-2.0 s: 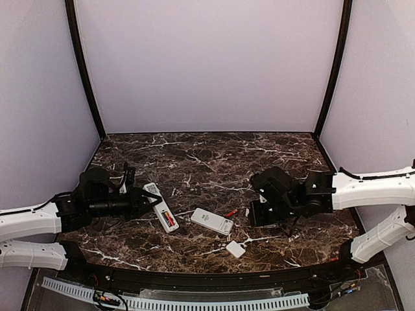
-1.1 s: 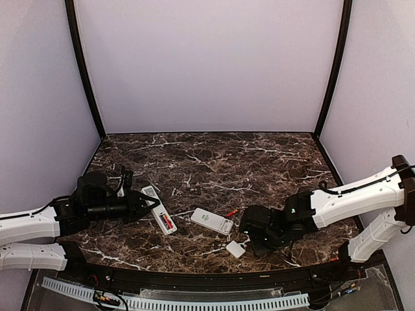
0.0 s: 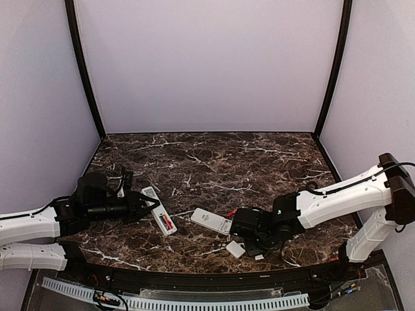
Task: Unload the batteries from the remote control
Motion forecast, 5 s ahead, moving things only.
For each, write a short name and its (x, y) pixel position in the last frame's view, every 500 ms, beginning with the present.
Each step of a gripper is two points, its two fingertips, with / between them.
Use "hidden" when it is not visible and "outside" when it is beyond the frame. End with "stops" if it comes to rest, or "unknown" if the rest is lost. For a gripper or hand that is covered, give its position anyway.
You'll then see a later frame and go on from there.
slim white remote control: (159, 211) (164, 217) (175, 226) (182, 227) stops
dark blue battery: (165, 223) (169, 229) (178, 237) (184, 237) (186, 237) (185, 236) (182, 236) stops
robot's left gripper: (156, 205)/(158, 203) (162, 213)/(165, 210) (175, 220)/(178, 218) (181, 221)/(184, 219) (185, 220)/(188, 218) (182, 223)/(187, 220) (179, 221)/(188, 217) (168, 218)/(181, 213) (133, 168)/(148, 162) (110, 163)/(126, 159) (107, 160)/(123, 158)
robot's right gripper: (249, 248)/(262, 245) (246, 226)/(262, 225) (247, 215)/(263, 216) (248, 215)/(264, 216) (247, 215)/(263, 216) (247, 215)/(263, 216) (247, 214)/(264, 216) (249, 214)/(268, 216) (261, 222)/(281, 228) stops

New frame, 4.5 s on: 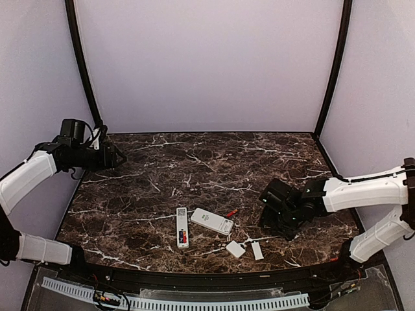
clear-handled screwdriver: (263, 226) (263, 226) (263, 226) (264, 226) (265, 224) (260, 203) (248, 161) (236, 149) (231, 137) stops
robot's left gripper: (110, 162)/(125, 159) (107, 160)/(123, 158) (107, 160)/(123, 158) (107, 160)/(123, 158) (106, 161)/(122, 159) (133, 164)/(144, 163) (183, 174)/(185, 169) (219, 180)/(218, 176) (225, 171)/(222, 169) (228, 167)/(226, 165) (228, 165)/(227, 164)
robot's right gripper: (260, 223)/(280, 232) (260, 221)/(279, 229) (256, 218)/(274, 223) (261, 219)/(270, 221) (264, 219)/(267, 220) (261, 192)/(263, 193) (246, 149)/(247, 150) (230, 130)/(231, 130) (231, 124)/(231, 124) stops

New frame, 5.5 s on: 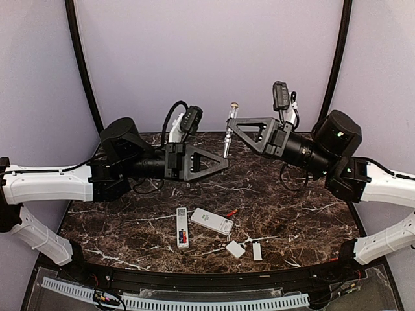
clear-handled screwdriver: (229, 136) (226, 152) (214, 193) (217, 219) (219, 224) (218, 227) (218, 228) (220, 225) (224, 217) (227, 216) (233, 213)
robot's left gripper: (228, 163)/(227, 162) (223, 171)/(223, 171) (200, 216)/(200, 217) (199, 236)/(199, 237) (199, 242)/(199, 242) (198, 244)/(198, 245) (197, 245)/(197, 246) (197, 245)/(197, 245) (188, 217)/(193, 228) (162, 219)/(174, 215) (171, 221)/(187, 217)
robot's right gripper: (229, 124)/(229, 124) (234, 132)/(235, 136) (242, 162)/(254, 164) (220, 201)/(230, 199) (215, 223)/(219, 221) (216, 226)/(217, 225) (217, 228)/(217, 227) (218, 230)/(218, 229) (224, 218)/(225, 218) (224, 219)/(226, 219) (228, 214)/(230, 214)

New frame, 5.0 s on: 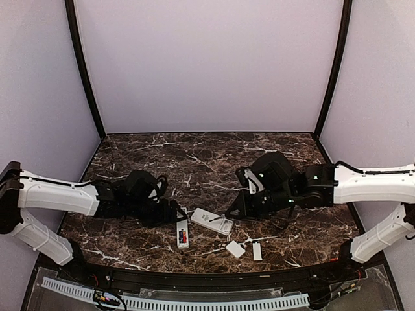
slim white remote control: (182, 228) (182, 228) (182, 228) (171, 225) (176, 237) (194, 245) stops
clear-handled screwdriver: (233, 213) (241, 211) (244, 211) (251, 209) (261, 207) (267, 207) (263, 209) (256, 212) (243, 218) (225, 226) (211, 232)
dark blue battery: (181, 236) (181, 236) (177, 236) (164, 233) hidden hidden hidden hidden (183, 246) stops
robot's left gripper: (170, 221)/(186, 216) (176, 218)/(193, 218) (178, 224)/(189, 227) (167, 222)/(176, 225) (174, 233)/(179, 241) (194, 240)/(196, 251) (197, 240)/(198, 252) (193, 222)/(202, 240) (158, 240)/(169, 239) (167, 247)/(174, 244) (170, 248)/(175, 247)
robot's right gripper: (227, 215)/(229, 215) (236, 212)/(239, 212) (239, 211)/(241, 212) (244, 209)/(247, 209) (256, 205)/(258, 206) (261, 206)/(264, 207) (261, 205)/(264, 206) (260, 206)/(263, 207) (231, 221)/(233, 222) (213, 231)/(216, 232) (207, 235)/(210, 235)

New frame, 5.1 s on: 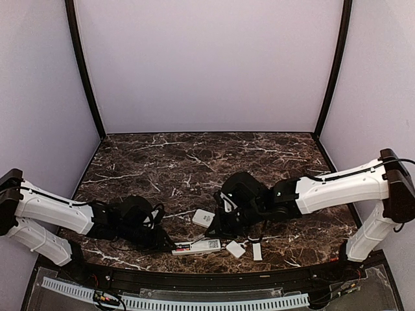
slim white remote control: (196, 247) (197, 248) (197, 249) (197, 249) (197, 250) (198, 252) (199, 256) stops
clear-handled screwdriver: (210, 233) (209, 234) (209, 235) (209, 235) (210, 235) (207, 232) (200, 225) (205, 220) (222, 220) (230, 219) (230, 219)
dark blue battery: (183, 246) (184, 246) (184, 246) (184, 246) (184, 246) (180, 251) (170, 262) stops
robot's left gripper: (170, 249)/(175, 247) (173, 248)/(175, 247) (173, 247)/(175, 247) (174, 247)/(175, 246) (174, 246)/(175, 246) (176, 245)/(177, 244) (180, 242)/(181, 241) (174, 240)/(179, 239) (174, 237)/(186, 238) (174, 237)/(187, 242) (177, 241)/(186, 244)
robot's right gripper: (206, 235)/(209, 236) (205, 238)/(208, 238) (205, 238)/(208, 238) (205, 237)/(208, 238) (205, 236)/(208, 237) (199, 232)/(202, 233) (195, 224)/(197, 225) (199, 221)/(201, 222) (220, 220)/(222, 221) (224, 220)/(226, 221) (224, 220)/(226, 221)

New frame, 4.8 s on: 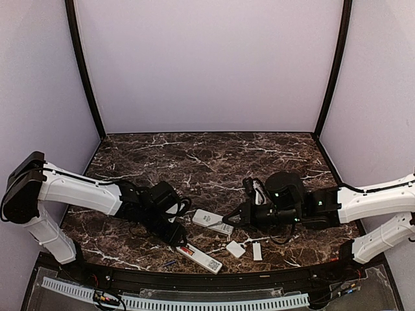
slim white remote control: (199, 257) (200, 257) (200, 257) (199, 251) (197, 246) stops
clear-handled screwdriver: (230, 219) (230, 219) (230, 219) (226, 220) (219, 225) (211, 233) (209, 235) stops
robot's left gripper: (176, 240)/(186, 244) (179, 242)/(186, 244) (182, 242)/(186, 243) (172, 243)/(177, 243) (168, 239)/(177, 239) (171, 246)/(178, 245) stops
robot's right gripper: (224, 220)/(226, 221) (224, 221)/(226, 222) (224, 221)/(226, 222) (224, 223)/(226, 224) (213, 227)/(216, 228) (205, 236)/(208, 236) stops

